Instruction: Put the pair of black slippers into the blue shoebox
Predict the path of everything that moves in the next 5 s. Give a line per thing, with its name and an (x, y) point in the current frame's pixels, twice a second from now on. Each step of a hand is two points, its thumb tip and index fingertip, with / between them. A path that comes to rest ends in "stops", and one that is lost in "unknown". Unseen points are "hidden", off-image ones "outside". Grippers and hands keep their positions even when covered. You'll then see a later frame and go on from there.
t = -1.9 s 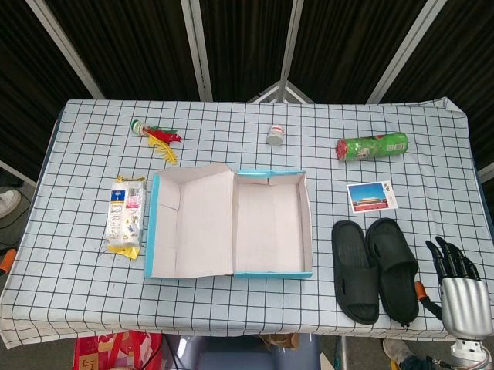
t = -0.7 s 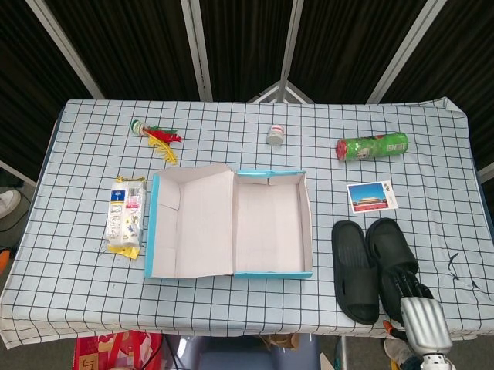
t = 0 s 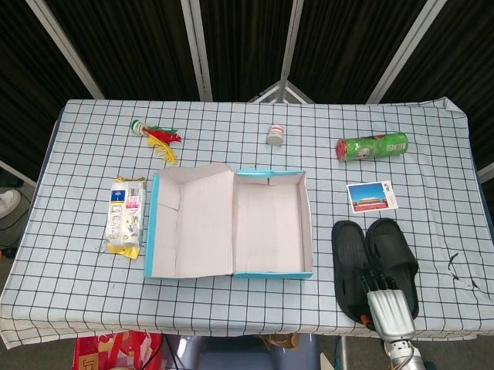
black slipper: (356, 273) (356, 273) (356, 270) (356, 270) (354, 271) (350, 271) (356, 258) (360, 245) (339, 241) (308, 229) (287, 219)
right robot hand: (363, 317)/(361, 275) (360, 311)/(356, 267) (354, 303)/(346, 260) (361, 304)/(354, 264) (356, 302)/(348, 265) (357, 302)/(348, 265) (361, 292)/(357, 253) (365, 279)/(365, 236) (344, 264)/(347, 222) (314, 247)/(318, 207) (292, 234)/(298, 196)

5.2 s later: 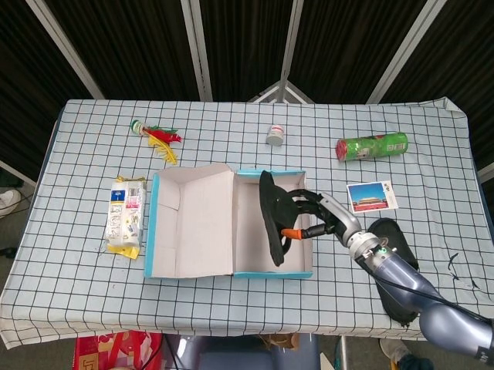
black slipper: (276, 217) (269, 219) (263, 218) (264, 222) (262, 225) (261, 224) (266, 221) (269, 221) (268, 224) (269, 226) (269, 228)
right robot hand: (282, 231)/(288, 195) (273, 233)/(278, 198) (267, 232)/(273, 199) (268, 236)/(272, 203) (265, 240)/(270, 207) (263, 242)/(269, 210) (265, 244)/(272, 211) (265, 247)/(274, 214) (264, 253)/(273, 219) (265, 257)/(274, 223) (265, 260)/(274, 225)

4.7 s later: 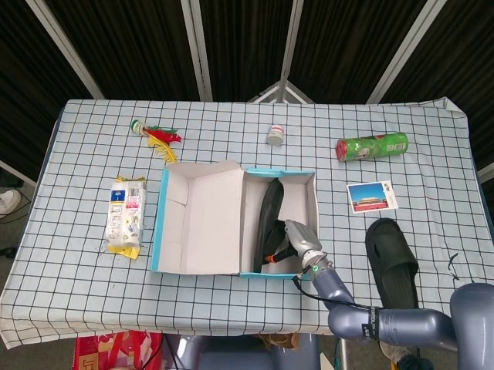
black slipper: (269, 227) (269, 229) (267, 231) (263, 231) (260, 227) (263, 222) (267, 214) (264, 217) (261, 220) stops
blue shoebox: (237, 220) (235, 226) (234, 231) (233, 231) (235, 229) (238, 224) (242, 218) (238, 219) stops
right robot hand: (266, 258)/(274, 224) (265, 262)/(273, 227) (264, 264)/(272, 228) (261, 261)/(270, 225) (260, 254)/(270, 218) (263, 248)/(274, 212) (268, 238)/(279, 206) (260, 251)/(279, 207) (261, 255)/(274, 207) (269, 252)/(278, 202) (321, 240)/(333, 185)

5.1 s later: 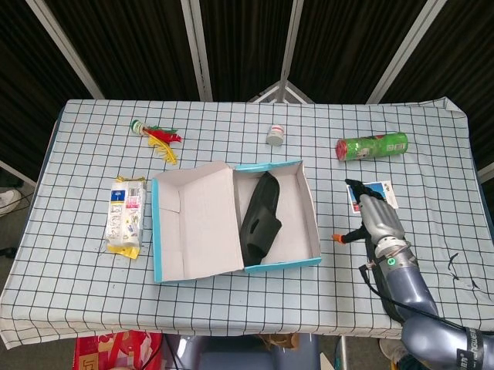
right robot hand: (333, 237)/(346, 181) (398, 247)/(397, 193) (403, 265)/(396, 214) (404, 264)/(395, 216) (403, 264)/(397, 219) (402, 264)/(396, 221) (400, 264)/(395, 223) (398, 266)/(390, 224) (395, 264)/(386, 223) stops

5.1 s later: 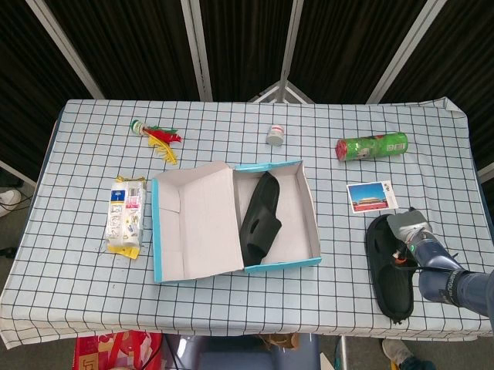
black slipper: (391, 266) (391, 261) (384, 238) (330, 221) (302, 208) (293, 201) (292, 207) (289, 203) (288, 208) (281, 214) (281, 218)
right robot hand: (396, 261)/(388, 220) (398, 256)/(390, 214) (390, 234)/(387, 192) (342, 218)/(347, 173) (315, 208)/(318, 164) (306, 202)/(307, 160) (304, 207)/(303, 166) (302, 203)/(301, 163) (299, 209)/(298, 169) (292, 214)/(290, 175) (290, 218)/(288, 180)

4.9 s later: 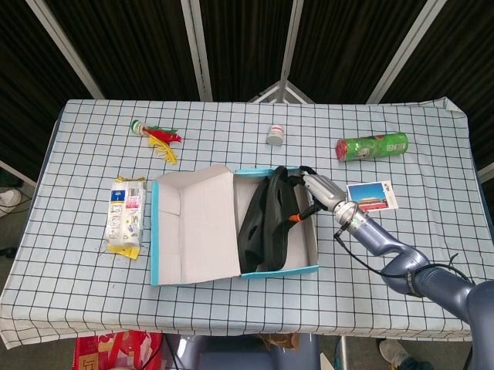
black slipper: (257, 226) (255, 225) (254, 226) (251, 227) (249, 228) (249, 228) (248, 229) (248, 230) (249, 231) (250, 232) (253, 239)
black slipper: (280, 218) (282, 217) (280, 219) (279, 220) (277, 220) (276, 218) (275, 220) (274, 223) (274, 226) (277, 228) (283, 234)
blue shoebox: (233, 225) (232, 224) (230, 225) (228, 226) (226, 227) (225, 227) (225, 228) (225, 228) (226, 228) (227, 229) (229, 237)
right robot hand: (290, 218)/(288, 180) (291, 217)/(289, 180) (290, 219)/(287, 182) (289, 221)/(286, 183) (288, 220)/(285, 182) (287, 218)/(284, 180) (286, 220)/(283, 182) (284, 223)/(282, 185) (284, 226)/(281, 190) (286, 230)/(282, 195) (289, 237)/(281, 200)

